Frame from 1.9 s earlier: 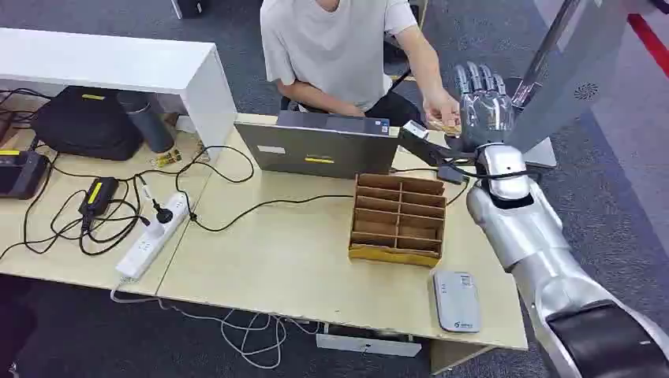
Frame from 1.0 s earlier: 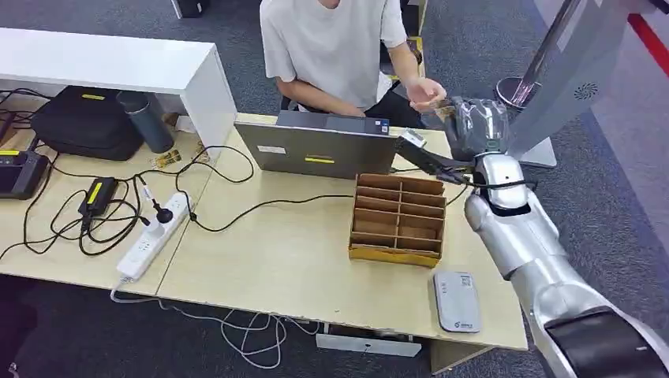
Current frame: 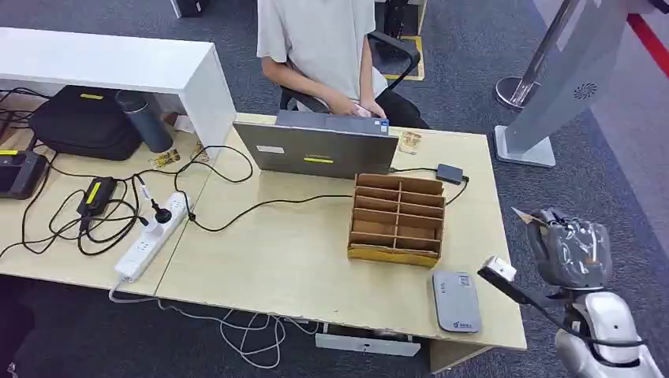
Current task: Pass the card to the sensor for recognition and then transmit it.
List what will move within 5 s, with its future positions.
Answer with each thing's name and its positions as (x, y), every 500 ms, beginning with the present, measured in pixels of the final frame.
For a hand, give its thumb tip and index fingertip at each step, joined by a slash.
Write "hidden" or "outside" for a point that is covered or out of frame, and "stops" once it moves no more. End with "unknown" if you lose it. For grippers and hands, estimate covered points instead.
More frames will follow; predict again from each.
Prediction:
yellow patterned card: (526, 217) (501, 257) (480, 282) (471, 282) (467, 267) (451, 139) (411, 54) (412, 91) (410, 120) (409, 141) (410, 141)
robot hand: (532, 224)/(533, 214) (506, 264)/(509, 254) (486, 288)/(488, 278) (479, 289)/(481, 279) (476, 273)/(479, 264) (454, 145)/(458, 133) (412, 63)/(415, 46) (417, 99)/(421, 74) (416, 148)/(430, 102) (417, 199)/(437, 139) (423, 256)/(436, 201)
human hand on the right: (365, 108)/(375, 117) (364, 108)/(374, 117) (363, 108)/(374, 116) (367, 100)/(372, 112) (376, 89)/(373, 108) (426, 86)/(419, 106) (403, 55)/(408, 62) (403, 87)/(414, 91) (401, 115)/(411, 122) (400, 130)/(410, 140) (402, 110)/(413, 119)

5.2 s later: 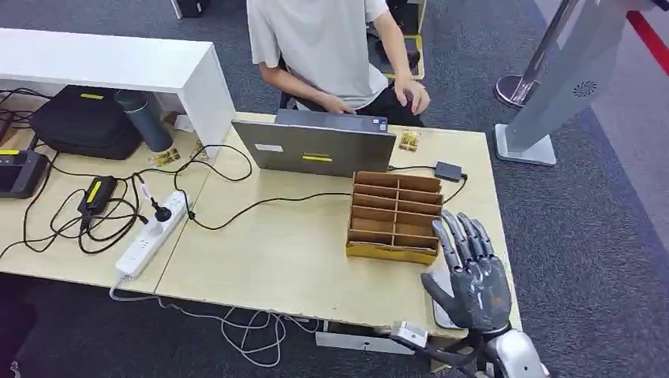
yellow patterned card: hidden hidden hidden hidden hidden hidden (415, 246) (411, 242) (405, 234) (391, 173) (400, 141)
robot hand: (424, 275)/(436, 221) (399, 281)/(398, 228) (395, 271)/(394, 217) (411, 263)/(418, 208) (413, 261)/(421, 206) (412, 261)/(419, 206) (412, 257)/(413, 227) (410, 249)/(409, 236) (405, 242)/(406, 229) (391, 179)/(394, 166) (403, 148)/(406, 131)
human hand on the right: (402, 103)/(414, 112) (354, 109)/(364, 116) (355, 108)/(365, 115) (355, 106)/(368, 115) (356, 105)/(369, 115) (356, 105)/(369, 115) (356, 105)/(369, 115) (357, 107)/(368, 115) (357, 108)/(365, 116) (374, 112)/(383, 120) (392, 112)/(401, 120)

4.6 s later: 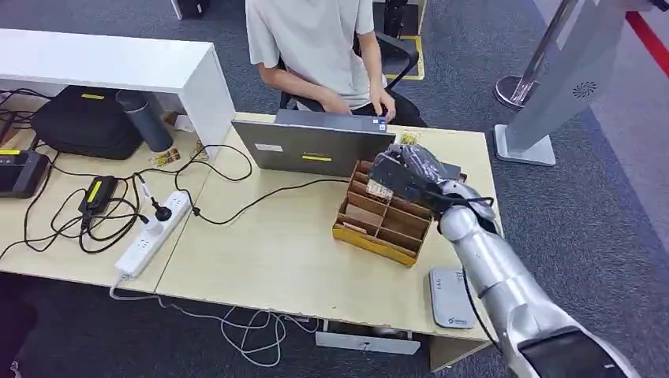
yellow patterned card: (388, 158) (403, 137) (418, 116) (415, 127) (412, 136) stops
robot hand: (388, 164)/(391, 150) (406, 144)/(410, 127) (425, 123)/(429, 103) (458, 126)/(473, 70) outside outside outside outside outside outside outside
human hand on the right: (378, 113)/(388, 121) (396, 112)/(404, 120) (414, 111)/(421, 118) (407, 123)/(417, 133) (402, 132)/(414, 143) (400, 139)/(413, 150) (363, 114)/(372, 122) (352, 107)/(360, 115) stops

